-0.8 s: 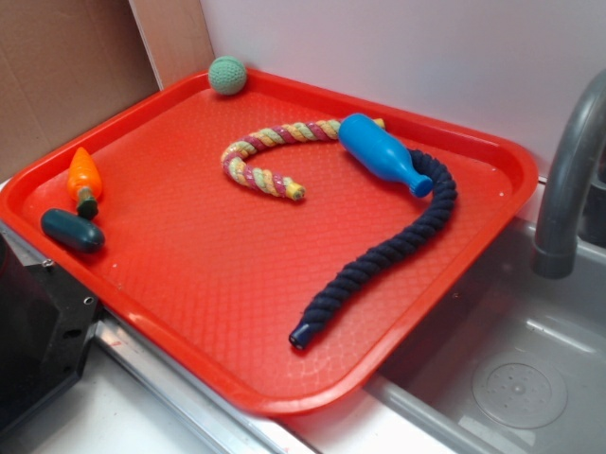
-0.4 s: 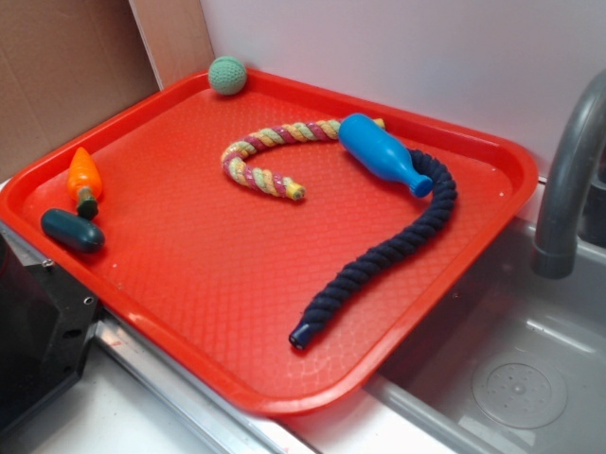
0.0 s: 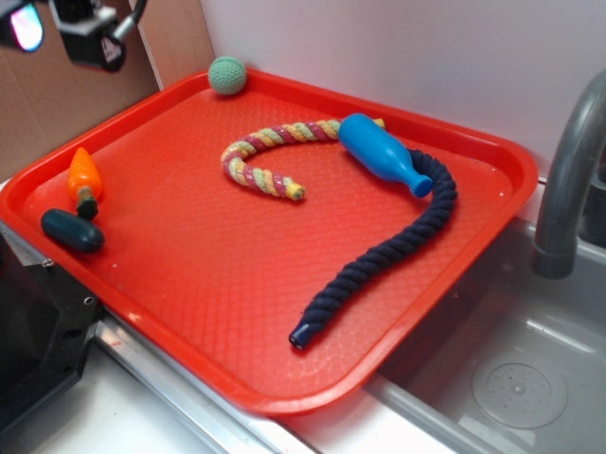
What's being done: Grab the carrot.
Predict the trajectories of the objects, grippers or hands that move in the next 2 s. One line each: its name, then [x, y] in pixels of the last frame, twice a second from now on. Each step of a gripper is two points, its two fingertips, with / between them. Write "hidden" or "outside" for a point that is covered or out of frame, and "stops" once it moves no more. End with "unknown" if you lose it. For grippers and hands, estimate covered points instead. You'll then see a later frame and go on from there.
orange toy carrot: [84, 181] [84, 181] [84, 181] [74, 169] [77, 74]
dark green toy cucumber: [72, 230] [72, 230] [72, 230] [38, 234] hidden
robot's right gripper: [27, 50]/[97, 66] [17, 146]/[86, 139] [66, 180]/[129, 175] [75, 190]/[122, 188] [98, 78]/[140, 89]

